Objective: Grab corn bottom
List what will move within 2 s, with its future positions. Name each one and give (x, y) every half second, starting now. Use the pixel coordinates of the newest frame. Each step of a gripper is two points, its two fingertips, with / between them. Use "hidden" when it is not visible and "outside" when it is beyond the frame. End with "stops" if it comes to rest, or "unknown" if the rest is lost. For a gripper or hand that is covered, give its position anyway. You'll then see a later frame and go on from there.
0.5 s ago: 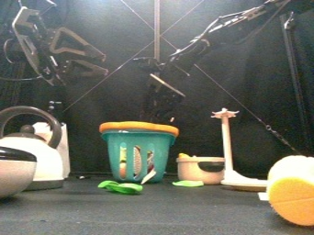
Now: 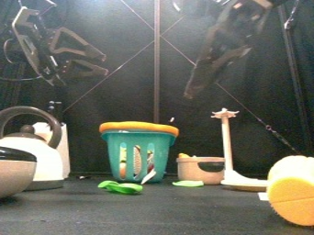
yellow toy corn half: (298, 190) (298, 190) (298, 190) (295, 187) (289, 180)
right gripper: (190, 97)/(186, 96) (287, 72)/(263, 117) (281, 146)/(270, 163) (280, 181)/(273, 181) (293, 201)/(280, 189)

